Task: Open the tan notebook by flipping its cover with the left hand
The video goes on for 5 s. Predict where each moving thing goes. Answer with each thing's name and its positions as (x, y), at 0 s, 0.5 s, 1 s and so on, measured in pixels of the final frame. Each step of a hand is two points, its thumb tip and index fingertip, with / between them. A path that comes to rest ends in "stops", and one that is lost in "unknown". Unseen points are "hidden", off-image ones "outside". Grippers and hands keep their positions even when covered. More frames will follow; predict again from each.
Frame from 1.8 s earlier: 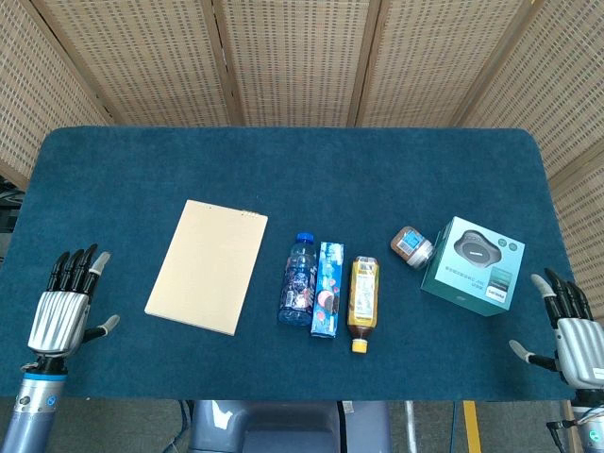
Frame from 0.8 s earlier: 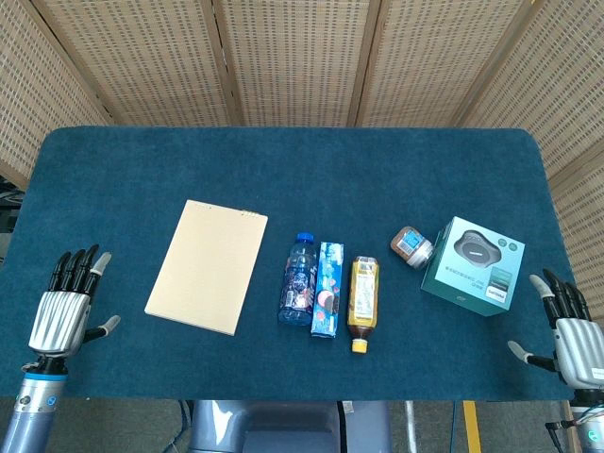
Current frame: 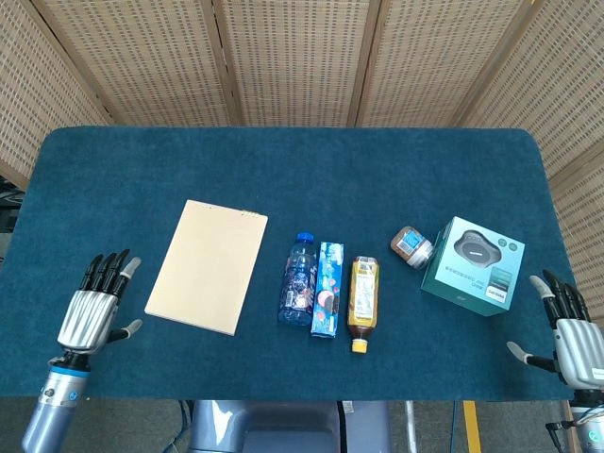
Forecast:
tan notebook: (208, 267) (208, 267) (208, 267) (208, 267) (208, 266) (210, 262) (214, 254) (217, 245) (217, 242) stops
left robot hand: (140, 322)/(139, 260) (170, 323)/(184, 264) (177, 322)/(192, 270) (183, 322)/(199, 274) (188, 321)/(203, 275) (192, 317)/(207, 272) (195, 307)/(209, 266) (200, 296)/(216, 261) (204, 286)/(221, 251) (205, 277)/(221, 241) (205, 268)/(219, 232)

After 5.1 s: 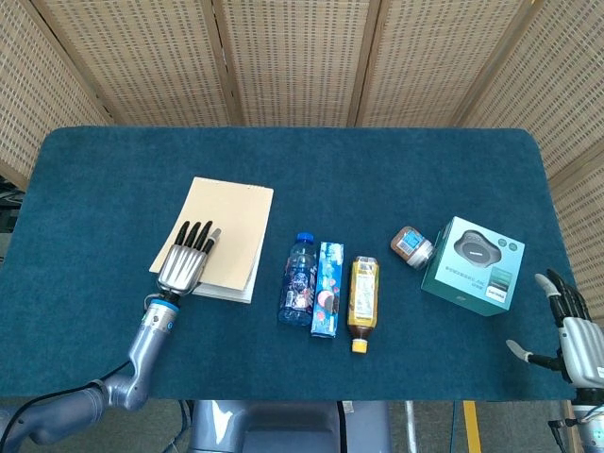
tan notebook: (216, 240) (215, 237) (209, 242) (202, 248) (193, 261) (191, 275) (185, 290) (179, 305) (172, 320) (164, 335) (160, 340)
left robot hand: (205, 266)/(219, 230) (203, 255)/(211, 235) (196, 260)/(204, 239) (188, 266)/(197, 246) (180, 281)/(190, 261) (176, 297)/(187, 277) (169, 315)/(182, 295) (161, 330)/(176, 310) (151, 347)/(168, 327) (142, 364)/(160, 344) (138, 371)/(157, 350)

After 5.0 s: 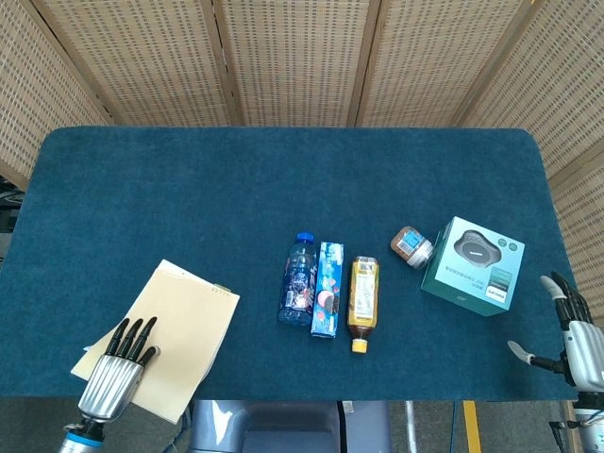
tan notebook: (160, 340) (161, 337) (169, 324) (174, 317) (177, 308) (181, 295) (187, 289) (188, 285) (189, 282) (188, 279) (189, 274)
left robot hand: (138, 371)/(157, 350) (141, 353)/(159, 332) (153, 306)/(168, 288) (165, 265)/(176, 248) (166, 239)/(176, 222) (176, 213)/(185, 196) (194, 205)/(205, 189) (201, 199)/(211, 184) (203, 195)/(212, 179) (200, 190)/(207, 174) (196, 189)/(200, 171)

